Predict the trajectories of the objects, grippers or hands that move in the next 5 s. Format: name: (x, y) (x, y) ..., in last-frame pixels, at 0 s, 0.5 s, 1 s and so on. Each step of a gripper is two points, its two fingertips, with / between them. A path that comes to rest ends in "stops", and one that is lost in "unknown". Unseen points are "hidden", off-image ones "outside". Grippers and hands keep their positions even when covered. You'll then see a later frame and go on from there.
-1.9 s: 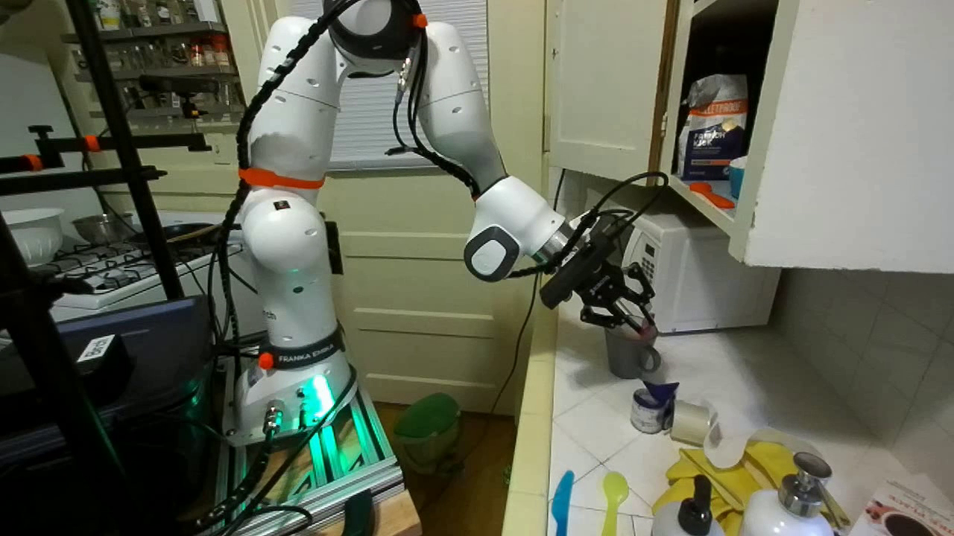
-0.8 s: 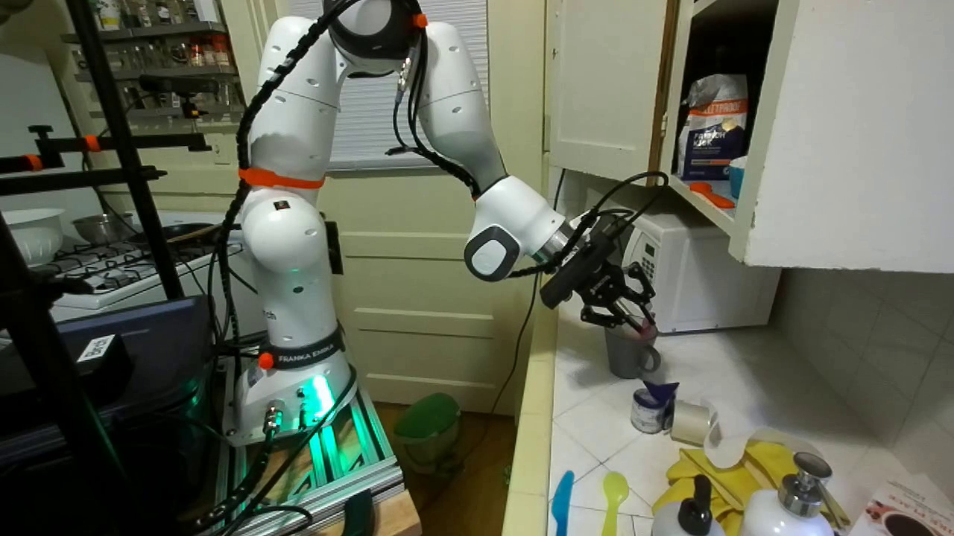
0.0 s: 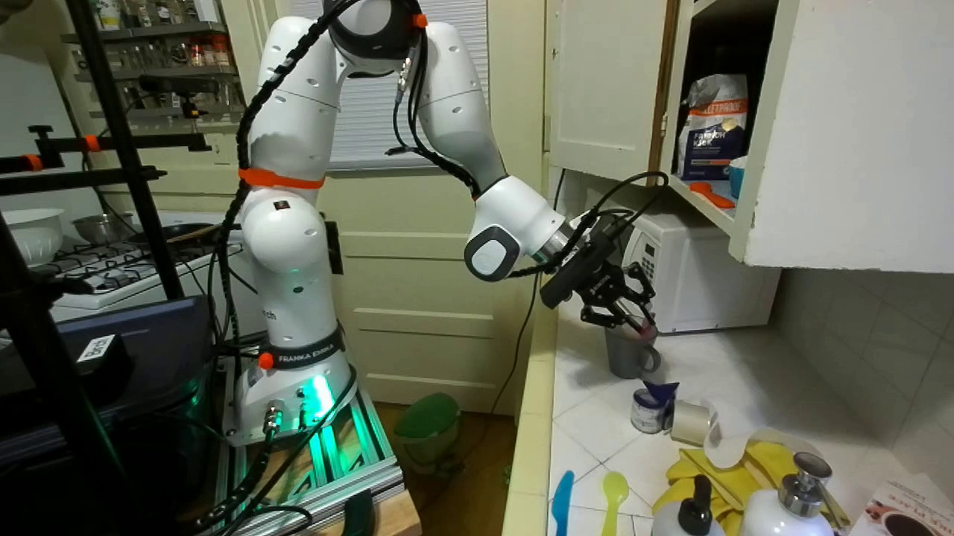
gripper: (653, 323)/(644, 331) (653, 323)/(644, 331) (650, 318)/(640, 327) (644, 313)/(635, 322) (642, 315)/(634, 324) (635, 319)/(628, 328) (639, 321)/(630, 332) (645, 298)/(624, 329) (647, 273)/(621, 310) (645, 260)/(614, 299) (640, 233)/(613, 275)

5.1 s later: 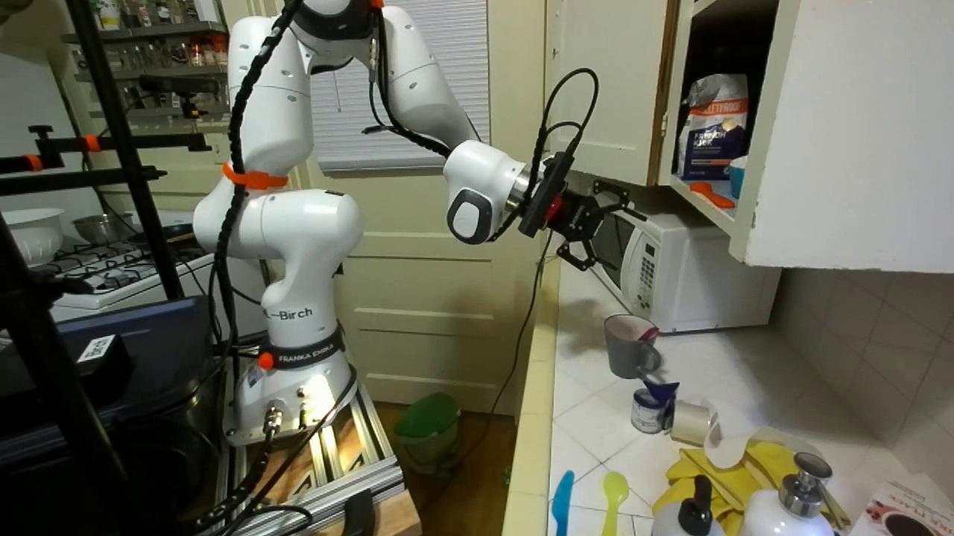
gripper: (643, 224)/(617, 269) (654, 212)/(628, 261) (655, 210)/(630, 258) (664, 201)/(638, 251) (665, 186)/(642, 236) (676, 181)/(650, 230) (682, 181)/(653, 227) (695, 195)/(659, 235) (701, 185)/(664, 226) (713, 186)/(672, 228) (718, 185)/(681, 221)

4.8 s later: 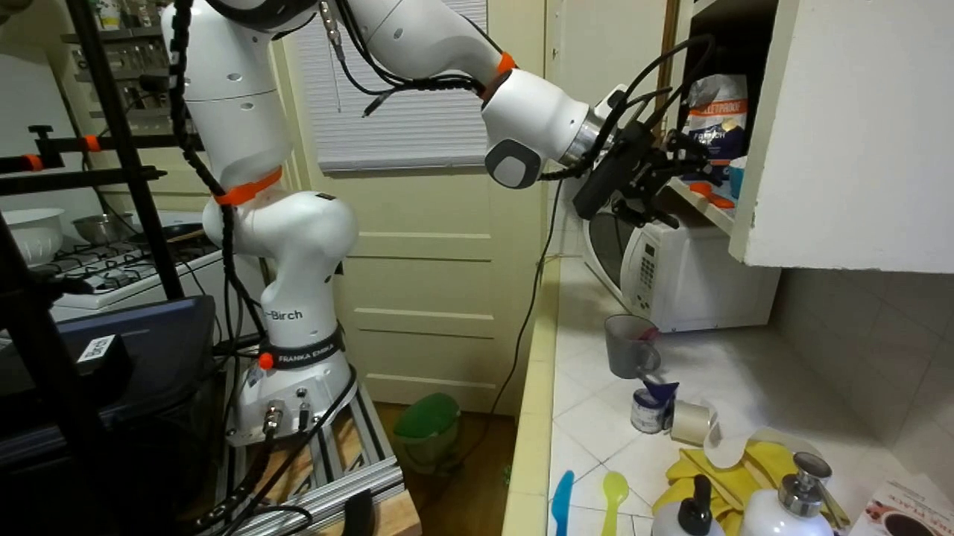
orange measuring spoon: (711, 195) (711, 195) (711, 195) (711, 195) (709, 194) (707, 194) (702, 195) (694, 194) (687, 194) (668, 197) (644, 208)
gripper: (717, 185)/(677, 224) (720, 177)/(677, 220) (725, 182)/(693, 215) (729, 174)/(686, 219) (721, 190)/(695, 216) (715, 194)/(701, 208) (711, 194)/(702, 203) (709, 194)/(704, 198) (705, 194)/(700, 199) (676, 195)/(671, 199) (645, 204)/(641, 208)

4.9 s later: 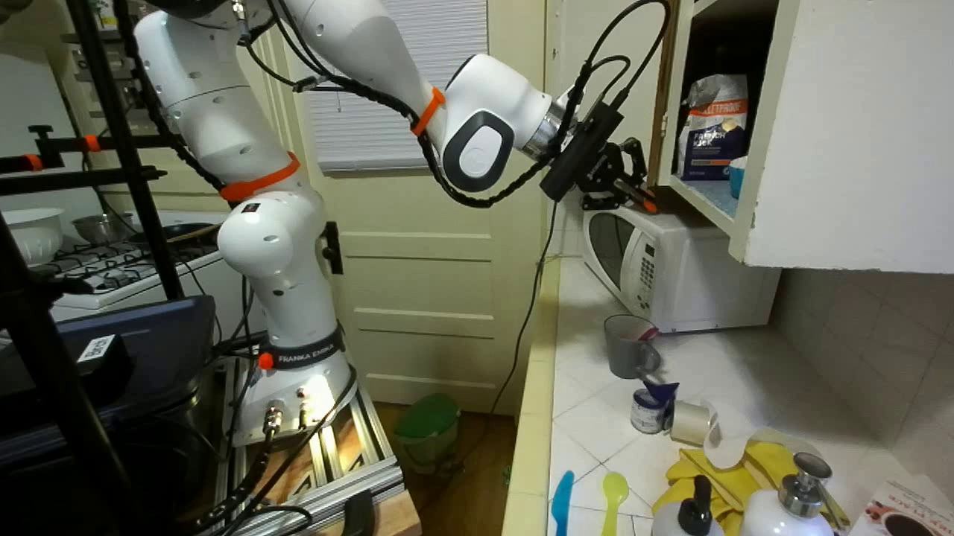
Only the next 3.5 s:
orange measuring spoon: (645, 203) (640, 223) (634, 244) (628, 263) (625, 277) (622, 291) (624, 299) (625, 307)
gripper: (651, 201)/(647, 205) (634, 219)/(630, 224) (630, 243)/(626, 248) (635, 260)/(631, 265) (631, 273)/(627, 277) (626, 288)/(622, 292) (628, 297)/(624, 301) (630, 307)/(626, 311)

